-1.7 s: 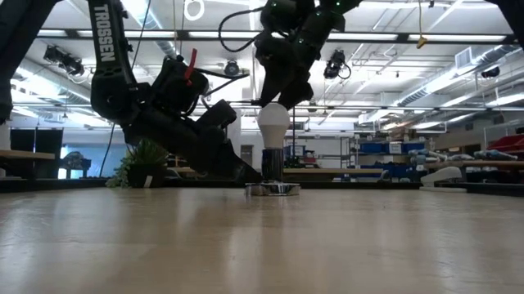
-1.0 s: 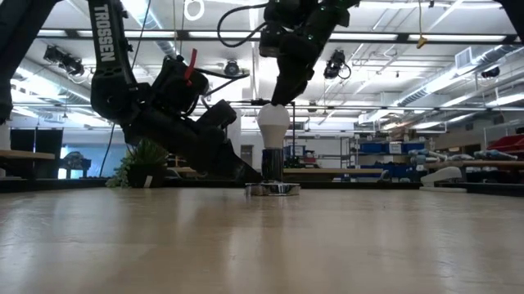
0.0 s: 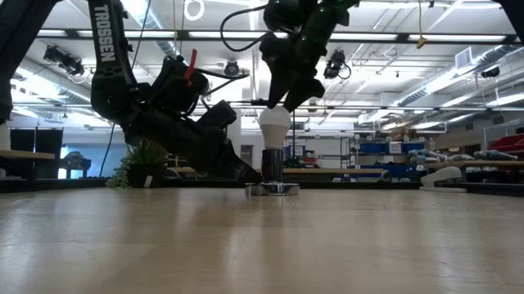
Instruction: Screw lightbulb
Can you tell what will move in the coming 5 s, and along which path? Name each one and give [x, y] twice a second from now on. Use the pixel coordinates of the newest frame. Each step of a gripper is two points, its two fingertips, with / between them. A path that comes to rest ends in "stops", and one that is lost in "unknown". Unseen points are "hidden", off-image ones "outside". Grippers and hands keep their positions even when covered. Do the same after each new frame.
robot's left gripper: [260, 179]/[263, 178] [259, 179]/[261, 179] [259, 180]/[259, 180] [257, 181]/[257, 181] [257, 182]/[257, 182] [257, 182]/[257, 182] [257, 182]/[257, 182] [258, 183]/[258, 183] [258, 183]/[258, 183] [255, 188]/[255, 188] [259, 179]/[259, 179]
robot's right gripper: [270, 107]/[281, 116] [266, 91]/[276, 99] [275, 94]/[279, 100] [275, 96]/[274, 95] [269, 100]/[269, 95] [269, 114]/[270, 106] [272, 119]/[273, 112] [264, 117]/[265, 115] [266, 113]/[269, 120] [263, 114]/[271, 120] [261, 108]/[268, 114]

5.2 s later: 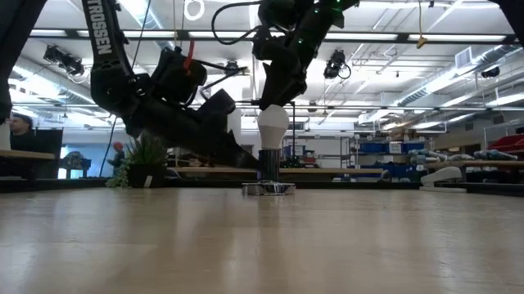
robot's right gripper: [261, 108]/[268, 114] [262, 90]/[268, 96] [271, 91]/[272, 92] [273, 102]/[273, 103] [267, 103]/[268, 104] [268, 104]/[268, 105] [261, 101]/[262, 103] [253, 85]/[257, 89] [257, 78]/[260, 85] [265, 88]/[269, 98] [266, 100]/[269, 109]

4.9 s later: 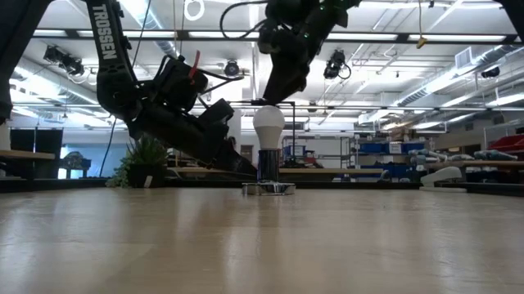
robot's right gripper: [265, 97]/[268, 106] [265, 107]/[268, 115] [263, 110]/[271, 119] [256, 99]/[265, 107] [263, 103]/[262, 108] [263, 110]/[263, 115] [262, 112]/[264, 115] [263, 113]/[267, 116] [262, 111]/[265, 116] [260, 110]/[268, 118] [265, 105]/[275, 114]

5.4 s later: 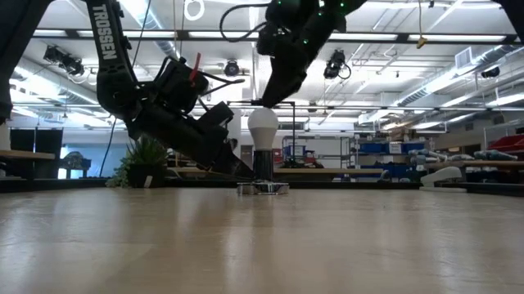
robot's right gripper: [261, 101]/[263, 108] [259, 108]/[260, 113] [256, 113]/[263, 119] [254, 104]/[267, 113] [259, 100]/[260, 106] [259, 118]/[259, 121] [257, 122]/[273, 131] [253, 111]/[263, 117] [258, 107]/[254, 109] [259, 107]/[255, 110] [261, 116]/[257, 117]

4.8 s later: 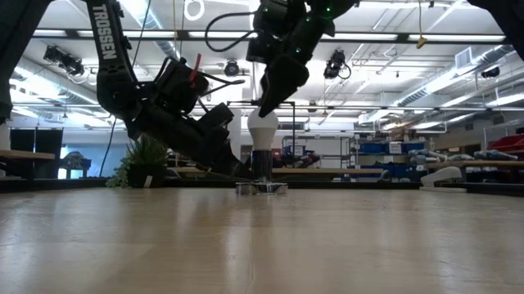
white light bulb: [263, 131] [263, 131] [265, 131] [263, 131] [262, 131] [264, 131] [267, 131] [270, 131] stops
chrome lamp socket: [261, 175] [262, 175] [263, 175] [263, 175] [263, 175] [265, 175] [268, 175] [271, 175] stops
robot's left gripper: [253, 176]/[253, 176] [253, 176]/[253, 176] [253, 176]/[253, 176] [253, 176]/[253, 176] [253, 176]/[253, 176] [251, 178]/[251, 178] [251, 178]/[251, 178] [264, 191]/[264, 191] stops
robot's right gripper: [261, 115]/[256, 116] [259, 115]/[258, 118] [254, 112]/[267, 120] [258, 101]/[256, 108] [260, 119]/[262, 124] [255, 123]/[271, 131] [256, 109]/[255, 112] [255, 110]/[257, 117] [257, 98]/[263, 104] [272, 111]/[269, 116] [266, 118]/[281, 125]

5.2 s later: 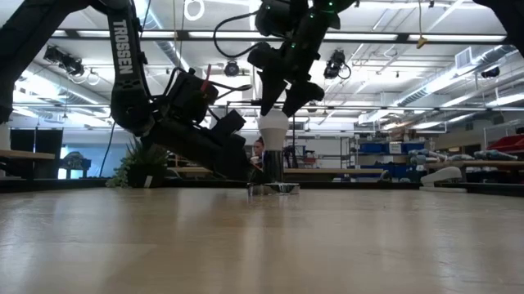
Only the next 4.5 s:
robot's right gripper: [263, 117]/[280, 125] [262, 99]/[262, 103] [275, 115]/[272, 120] [268, 121]/[282, 127] [269, 112]/[284, 121] [272, 107]/[270, 111] [271, 116]/[270, 120] [268, 116]/[283, 124] [258, 104]/[273, 113] [272, 110]/[270, 116]

